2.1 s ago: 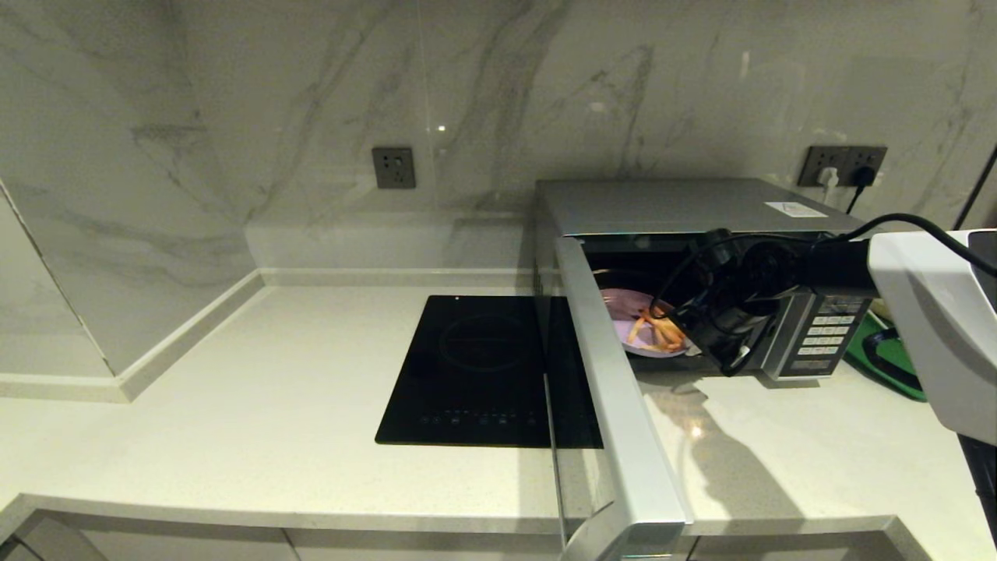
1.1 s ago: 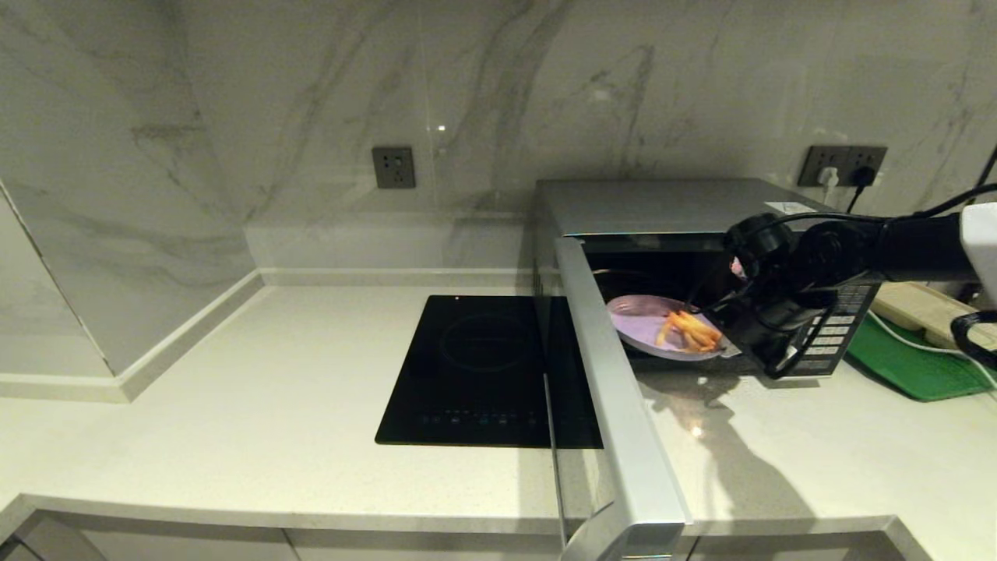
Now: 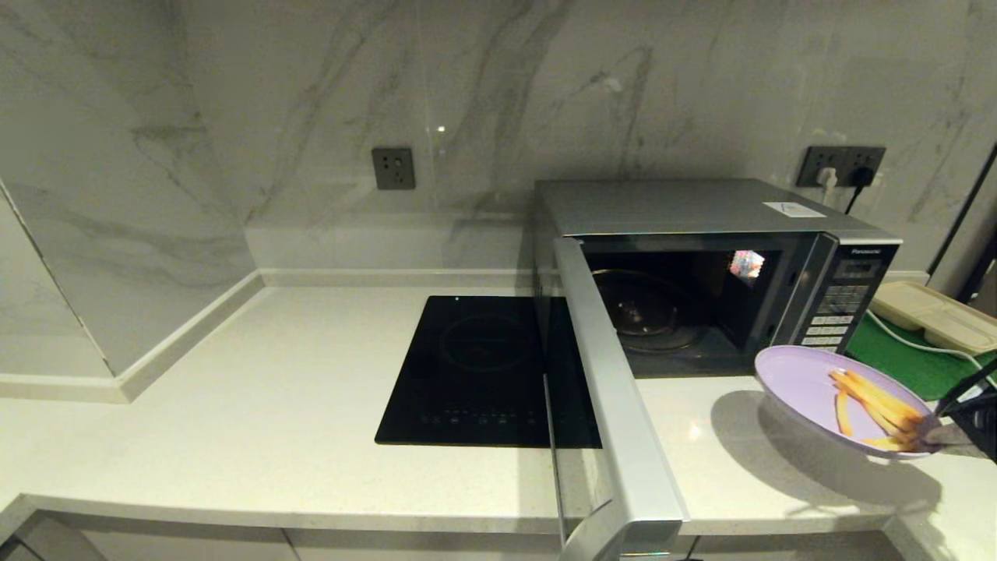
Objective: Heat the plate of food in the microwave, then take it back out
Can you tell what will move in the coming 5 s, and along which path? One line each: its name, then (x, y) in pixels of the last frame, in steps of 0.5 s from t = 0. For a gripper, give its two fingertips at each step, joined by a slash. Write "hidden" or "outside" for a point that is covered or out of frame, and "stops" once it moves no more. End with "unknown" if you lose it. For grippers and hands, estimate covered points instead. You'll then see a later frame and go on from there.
purple plate of fries: (849, 402) (924, 415) (949, 439) (969, 453) (978, 463) stops
robot's right gripper: (903, 443)/(905, 445) (968, 459)/(970, 461) (986, 485)/(988, 487) outside outside outside outside outside outside outside outside

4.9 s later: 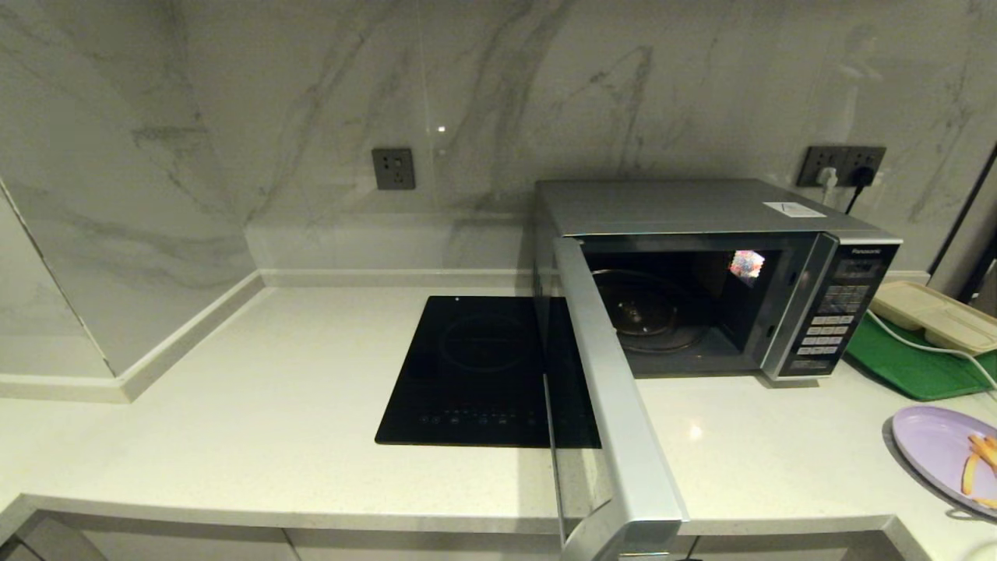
glass microwave door: (590, 405) (590, 405) (590, 405) (590, 405) (590, 405) (590, 405) (590, 405) (590, 405) (641, 411) (678, 406) (706, 384)
robot's right gripper: outside outside (985, 427)/outside (870, 412)/(888, 428) (764, 366)/(766, 367) (636, 315)/(637, 315) (558, 381)/(560, 380) (532, 463)/(534, 461) (655, 539)/(656, 537) (736, 466)/(738, 465) (770, 379)/(772, 378)

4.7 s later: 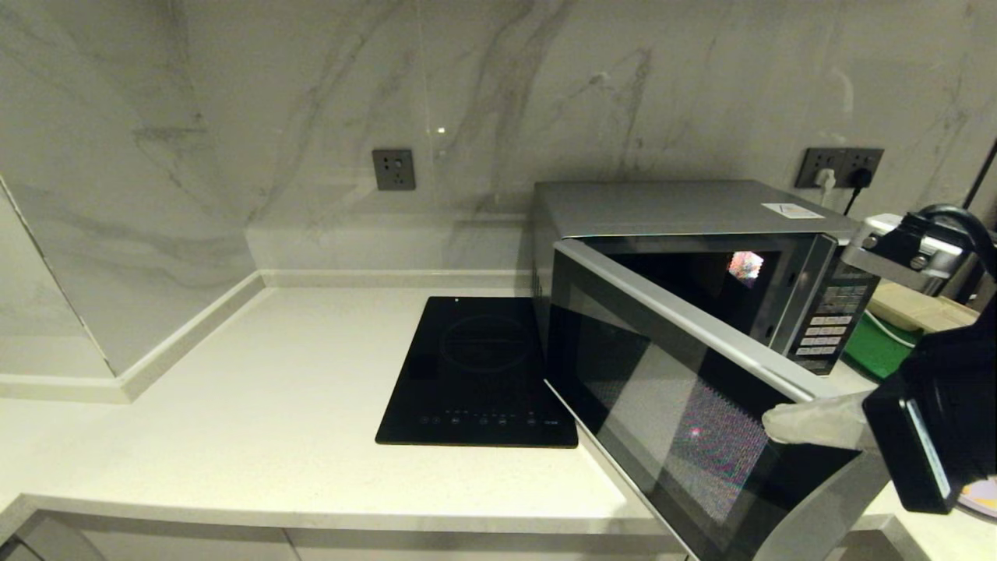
glass microwave door: (693, 400) (718, 370) (713, 351) (705, 334) (698, 316) (693, 314) (688, 312) (687, 312) stops
robot's right gripper: (746, 424)/(748, 423) (792, 360)/(794, 360) (802, 291)/(804, 292) (820, 286)/(822, 287) (805, 276)/(807, 277) (786, 269)/(787, 269) (764, 272)/(766, 272) (662, 316)/(663, 316) (584, 292)/(586, 292) (562, 290)/(564, 290) (556, 272)/(557, 272)

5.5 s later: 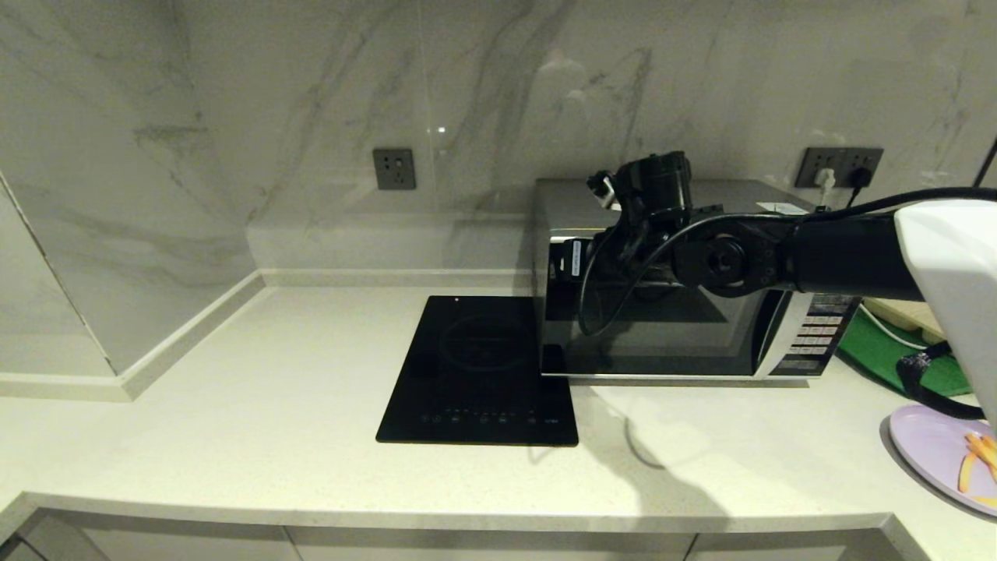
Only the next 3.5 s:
robot's right gripper: (555, 266)/(556, 266) (577, 249)/(579, 249) (892, 254)/(894, 254) outside outside outside outside outside

